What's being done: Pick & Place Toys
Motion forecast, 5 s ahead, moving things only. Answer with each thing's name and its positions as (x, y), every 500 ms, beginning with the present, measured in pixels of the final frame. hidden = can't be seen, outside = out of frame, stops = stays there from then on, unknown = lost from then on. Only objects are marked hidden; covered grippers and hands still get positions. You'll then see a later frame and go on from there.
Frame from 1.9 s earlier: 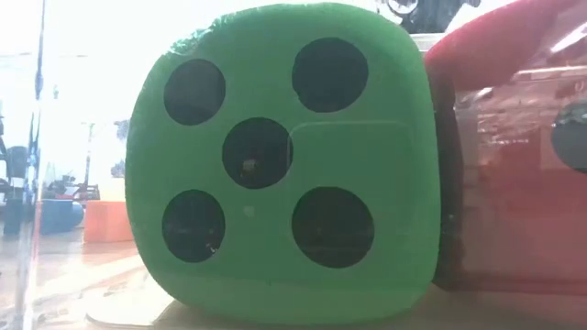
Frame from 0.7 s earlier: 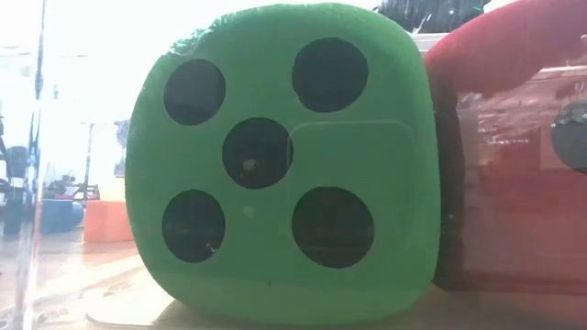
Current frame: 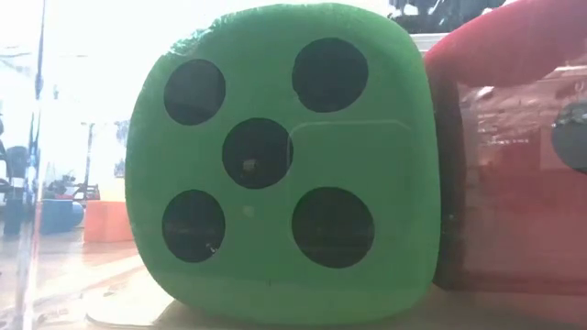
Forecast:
green foam die: (283, 163) (283, 163) (283, 163) (278, 163) (272, 163) (267, 163) (259, 162) (254, 157) (261, 152) (272, 159) (269, 165)
red foam die: (537, 158) (537, 158) (537, 158) (534, 158) (530, 158) (525, 158) (520, 156) (517, 152) (519, 150) (524, 158) (519, 161)
clear plastic bin: (310, 165) (310, 165) (310, 165) (306, 165) (300, 165) (296, 165) (292, 164) (289, 159) (293, 156) (300, 162) (301, 165)

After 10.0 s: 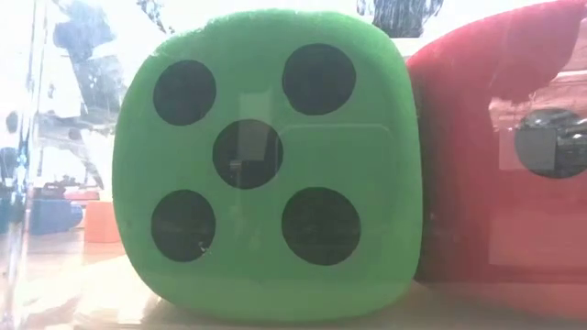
blue toy block: (48, 216) (48, 216) (46, 216) (45, 216) (43, 216) (40, 216) (33, 217) (26, 217) stops

